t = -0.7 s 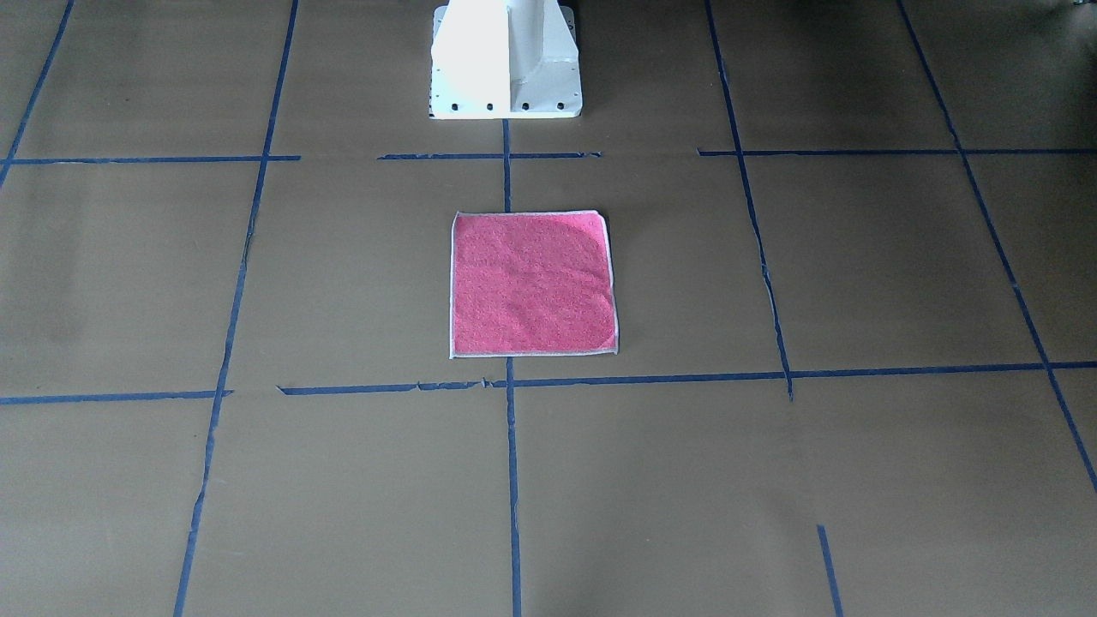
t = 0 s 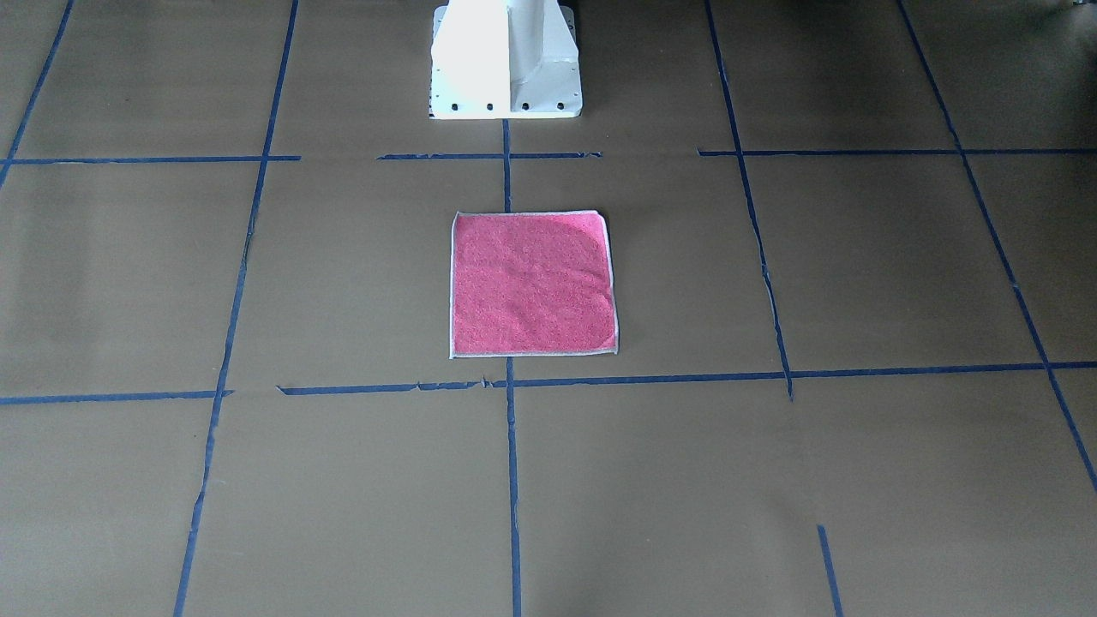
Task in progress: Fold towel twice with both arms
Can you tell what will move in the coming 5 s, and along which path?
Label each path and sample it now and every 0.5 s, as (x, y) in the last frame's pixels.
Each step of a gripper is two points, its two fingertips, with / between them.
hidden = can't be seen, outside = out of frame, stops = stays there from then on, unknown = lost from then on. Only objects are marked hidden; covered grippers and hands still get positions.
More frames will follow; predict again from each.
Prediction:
robot's left gripper: outside outside outside/(1037, 236) (916, 246)/(853, 240) (748, 231)/(688, 233) (675, 211)/(619, 219) (642, 218)/(592, 227) (624, 223)/(579, 229) (616, 221)/(581, 225) (610, 220)/(585, 223) (606, 217)/(586, 220)
robot's right gripper: outside outside outside (169, 259)/(95, 274) (342, 241)/(274, 245) (417, 222)/(356, 220) (444, 210)/(385, 210) stops

